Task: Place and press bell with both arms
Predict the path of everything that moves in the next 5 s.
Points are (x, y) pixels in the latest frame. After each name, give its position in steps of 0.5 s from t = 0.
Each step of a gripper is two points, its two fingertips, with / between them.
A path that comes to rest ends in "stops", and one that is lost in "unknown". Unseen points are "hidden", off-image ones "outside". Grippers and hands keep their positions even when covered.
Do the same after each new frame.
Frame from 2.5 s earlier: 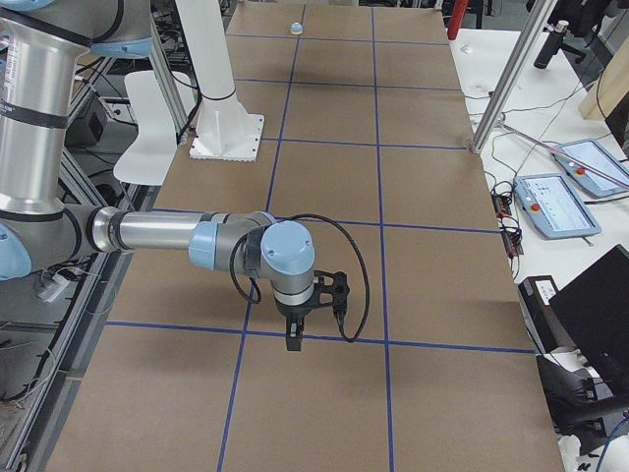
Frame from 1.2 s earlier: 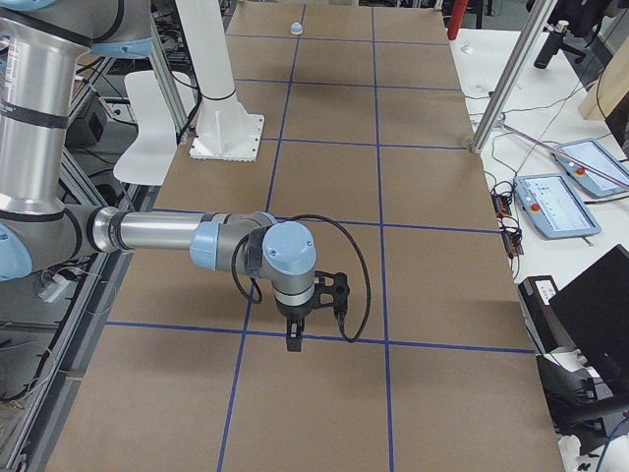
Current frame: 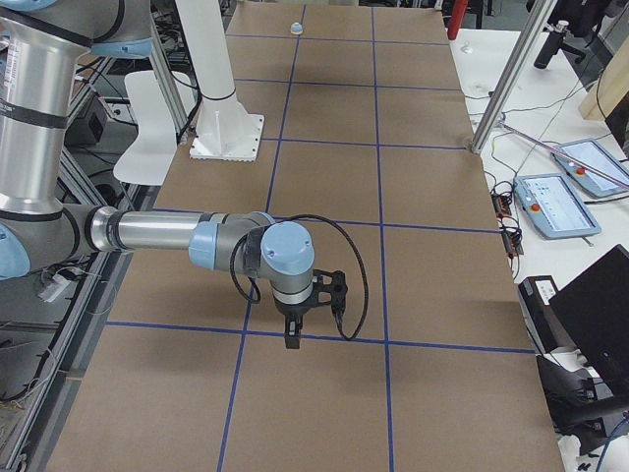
robot's left gripper: outside outside/(333, 6) (303, 2)/(319, 11) (292, 16)/(308, 20) (290, 24)/(306, 27) (290, 28)/(305, 30) (289, 27)/(305, 29) (290, 27)/(305, 29) (289, 27)/(304, 29) (288, 27)/(303, 29) (288, 27)/(299, 28)

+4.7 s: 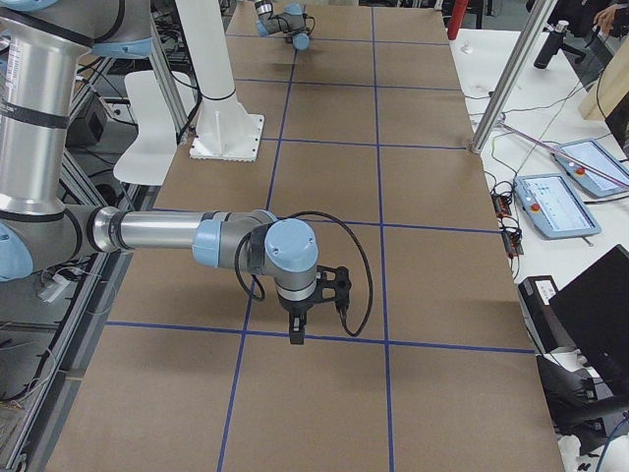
small blue and white bell: hidden hidden hidden hidden hidden hidden (380, 28) (385, 58) (390, 88) (383, 113) (377, 127)
robot's left gripper: (288, 28)/(302, 29) (287, 24)/(298, 25) (284, 6)/(294, 9) (291, 0)/(301, 6) (319, 0)/(328, 8) (347, 5)/(355, 15) (379, 22)/(386, 31) (392, 48)/(393, 57) (396, 88)/(395, 96) (387, 113)/(384, 120) (381, 132)/(377, 140)
robot's right gripper: (301, 299)/(300, 335) (302, 297)/(300, 333) (301, 297)/(300, 333) (302, 296)/(301, 333) (304, 294)/(303, 330) (301, 295)/(300, 332) (303, 291)/(302, 328) (307, 287)/(307, 324) (308, 282)/(308, 319) stops

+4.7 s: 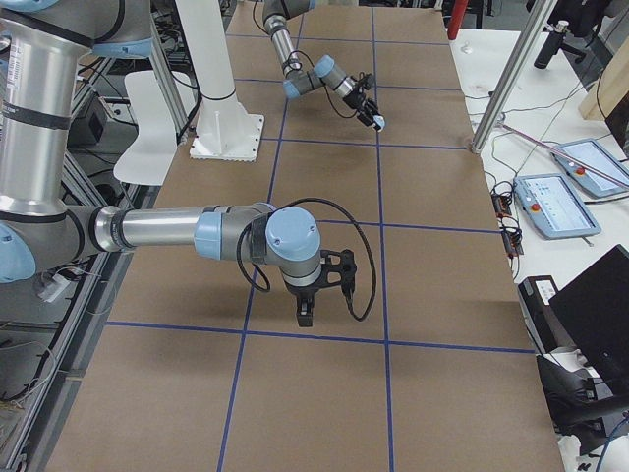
small blue and white bell: (378, 123) (376, 130) (374, 137) (372, 141) (370, 143) stops
robot's left gripper: (383, 123)/(380, 131) (381, 135)/(377, 143) (380, 139)/(376, 147) (378, 141)/(374, 149) (377, 141)/(374, 150) (377, 138)/(372, 150) (387, 130)/(382, 140) (404, 115)/(400, 125) (411, 95)/(411, 105) (407, 59)/(406, 70) (405, 33)/(403, 43)
robot's right gripper: (309, 280)/(309, 317) (309, 281)/(309, 317) (309, 280)/(308, 317) (309, 280)/(309, 316) (309, 280)/(308, 316) (310, 280)/(309, 316) (315, 276)/(316, 313) (338, 259)/(338, 295) (385, 207)/(386, 235) (389, 164)/(388, 185) (390, 155)/(389, 172)

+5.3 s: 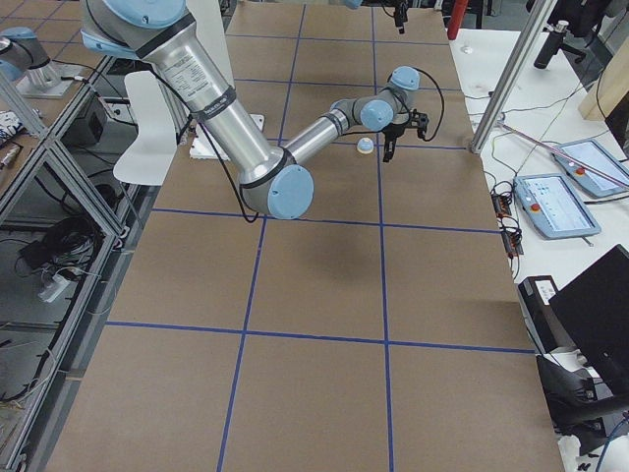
robot's left gripper: (405, 24)/(402, 35) (404, 13)/(399, 25) (402, 10)/(397, 22) (402, 10)/(397, 21) (402, 10)/(397, 21) (402, 10)/(397, 21) (402, 10)/(397, 21) (401, 10)/(396, 22) (390, 5)/(385, 16) outside outside
robot's right gripper: (386, 151)/(385, 162) (374, 143)/(374, 143) (371, 137)/(371, 137) (370, 139)/(370, 139) (370, 139)/(370, 139) (369, 142)/(369, 142) (368, 140)/(368, 140) (377, 127)/(377, 129) (382, 143)/(384, 159) (379, 198)/(387, 220) (364, 242)/(373, 269)

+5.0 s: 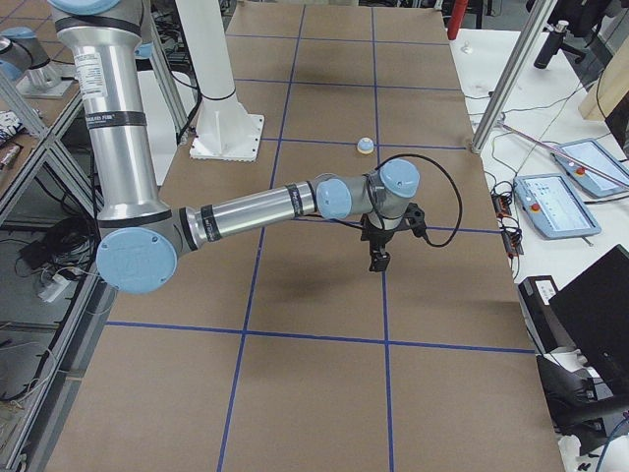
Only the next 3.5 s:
robot's right gripper: (364, 241)/(373, 269) (358, 271)/(361, 303) (338, 301)/(339, 337) (334, 310)/(334, 346) stops

